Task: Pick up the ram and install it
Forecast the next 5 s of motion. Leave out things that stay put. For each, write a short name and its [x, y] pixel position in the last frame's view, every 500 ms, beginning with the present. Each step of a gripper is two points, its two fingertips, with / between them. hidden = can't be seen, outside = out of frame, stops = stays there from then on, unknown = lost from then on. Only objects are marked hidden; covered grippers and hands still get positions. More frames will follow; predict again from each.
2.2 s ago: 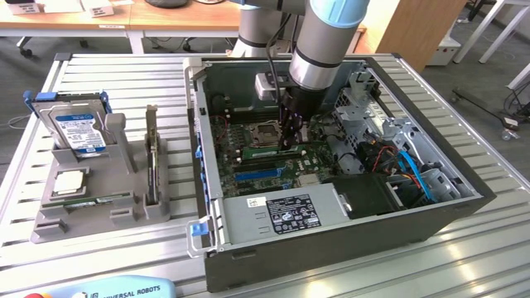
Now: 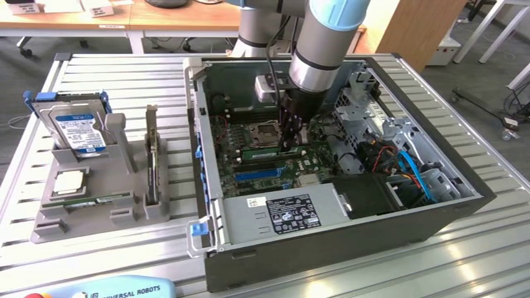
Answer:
gripper: [283, 149]/[283, 150] [283, 149]/[283, 150] [282, 148]/[284, 151] [282, 148]/[284, 151] [283, 148]/[284, 151] [283, 145]/[285, 148] [285, 140]/[286, 143] [286, 136]/[287, 140] [287, 133]/[288, 136] stops

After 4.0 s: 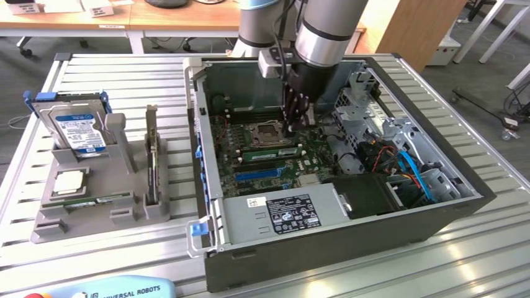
gripper: [287, 133]/[288, 136] [287, 130]/[289, 134] [287, 130]/[289, 133] [287, 130]/[289, 133] [287, 130]/[289, 133] [288, 131]/[288, 132] [288, 131]/[288, 132] [290, 131]/[290, 131] [295, 131]/[295, 131] [299, 130]/[299, 131] [304, 130]/[304, 130]

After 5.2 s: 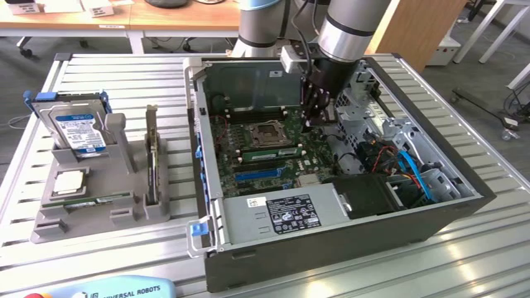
gripper: [304, 130]/[304, 130] [304, 130]/[304, 130] [304, 131]/[304, 131] [303, 133]/[303, 133] [302, 135]/[302, 135] [302, 137]/[302, 137] stops

